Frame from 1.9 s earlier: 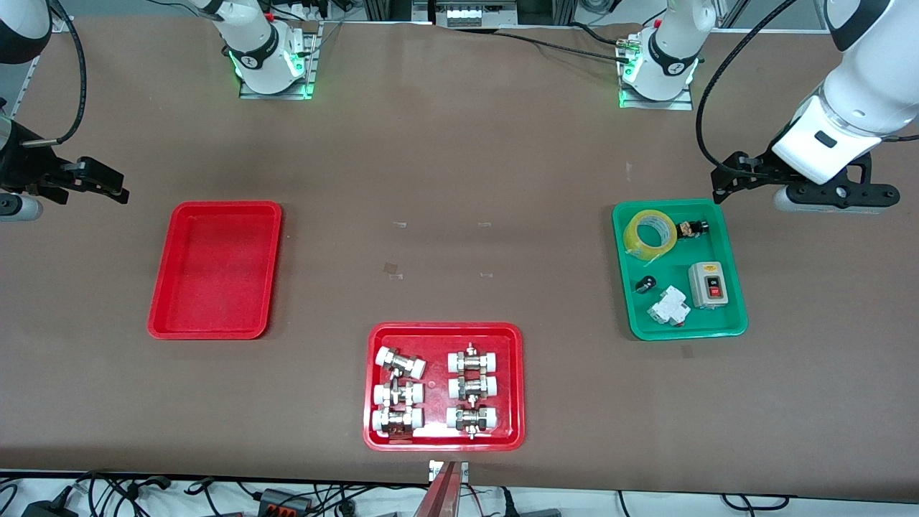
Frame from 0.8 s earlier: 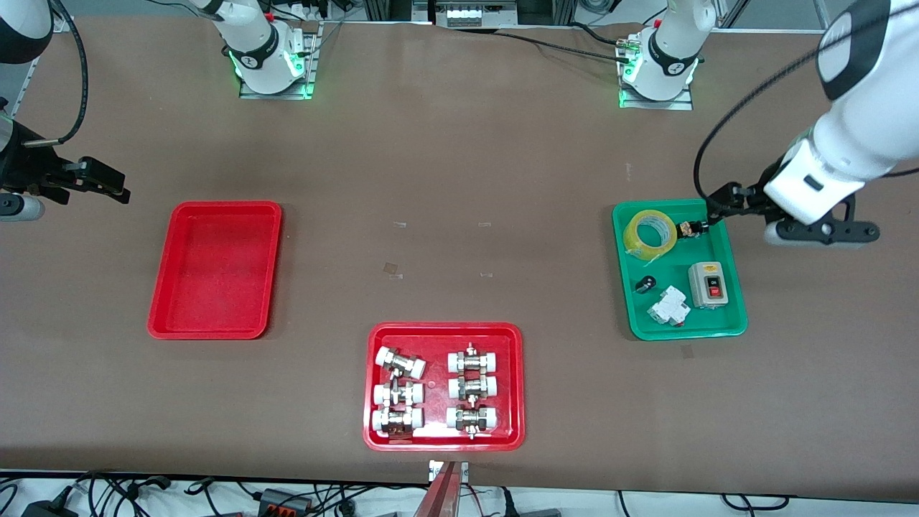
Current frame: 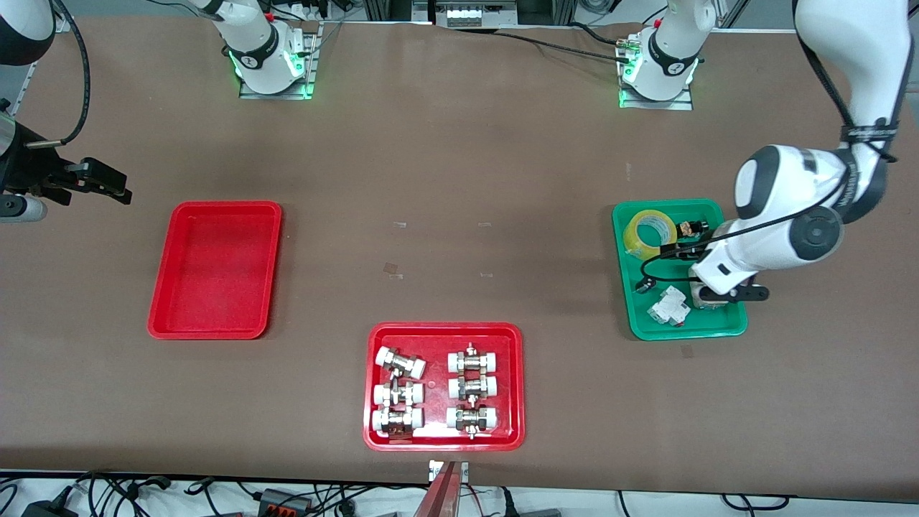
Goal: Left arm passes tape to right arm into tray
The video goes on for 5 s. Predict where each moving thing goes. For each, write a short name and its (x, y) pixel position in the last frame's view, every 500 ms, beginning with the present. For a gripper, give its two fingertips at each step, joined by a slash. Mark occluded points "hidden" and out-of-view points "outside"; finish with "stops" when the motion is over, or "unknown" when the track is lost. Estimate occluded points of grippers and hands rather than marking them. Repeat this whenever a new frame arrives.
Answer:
yellow tape roll: (649, 234) (649, 234) (649, 234) (648, 234) (641, 229) (628, 217) (615, 204) (554, 211) (447, 237) (400, 253) (383, 249)
robot's left gripper: (664, 255)/(704, 254) (657, 237)/(694, 235) (655, 237)/(691, 234) (647, 234)/(682, 228) (652, 227)/(666, 224) (673, 226)/(683, 224) (693, 195)/(705, 194) (569, 205)/(579, 208) (455, 237)/(465, 237) (413, 250)/(422, 249) (396, 241)/(404, 239)
robot's right gripper: (71, 200)/(126, 199) (71, 200)/(127, 199) (71, 200)/(127, 199) (72, 199)/(127, 199) (73, 198)/(128, 197) (73, 198)/(128, 197) (74, 198)/(129, 197) (99, 205)/(152, 203) (185, 221)/(230, 213) (273, 234)/(303, 218) (317, 262)/(331, 235)

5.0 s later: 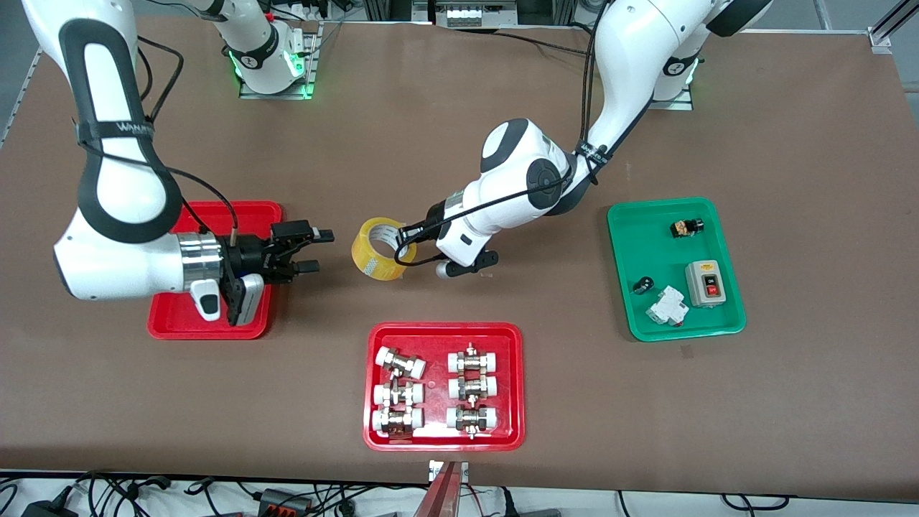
yellow tape roll: (382, 248) (381, 258) (379, 260) (379, 260) (379, 260) (380, 262) (380, 265) (375, 269) (302, 291) (223, 282) (216, 269)
robot's left gripper: (396, 242)/(404, 240) (395, 251)/(403, 249) (393, 253)/(401, 250) (393, 253)/(401, 250) (393, 253)/(401, 251) (394, 254)/(402, 252) (398, 267)/(414, 262) (509, 260)/(550, 250) (629, 227)/(677, 216) (693, 204)/(748, 199) (704, 201)/(758, 196)
robot's right gripper: (318, 263)/(332, 236) (336, 268)/(347, 240) (352, 274)/(364, 244) (353, 277)/(365, 246) (357, 275)/(369, 246) (364, 270)/(371, 252) (363, 272)/(370, 254) (362, 275)/(369, 258) (279, 297)/(286, 284) (205, 281)/(209, 276) (200, 267)/(202, 266)

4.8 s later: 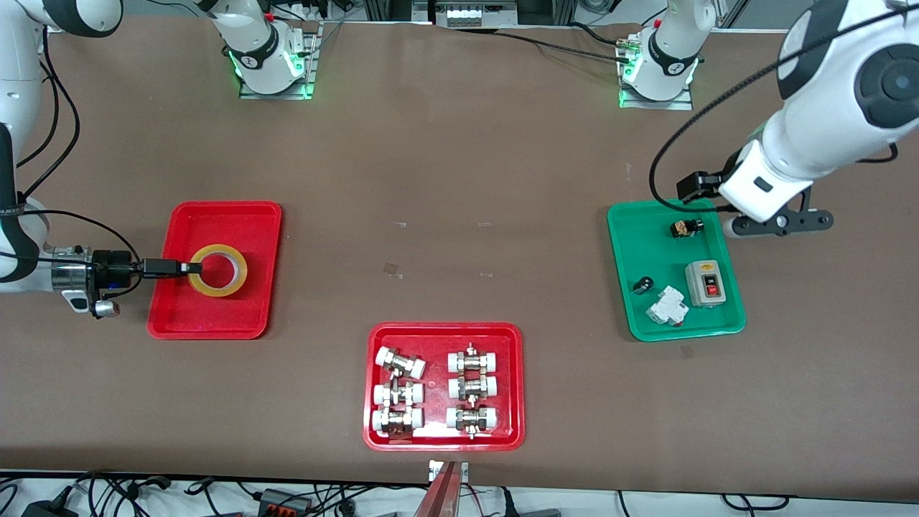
robot's left gripper: (686, 199)/(740, 195) (739, 207)/(793, 200) (726, 191)/(780, 186) stops
robot's right gripper: (201, 270)/(203, 268) (200, 264)/(201, 263) (206, 260)/(210, 257) (190, 270)/(206, 261) (148, 274)/(178, 260) (95, 269)/(139, 260) (70, 244)/(125, 240) (49, 261)/(107, 260) (35, 242)/(94, 242) (59, 216)/(115, 217) (59, 200)/(115, 201)

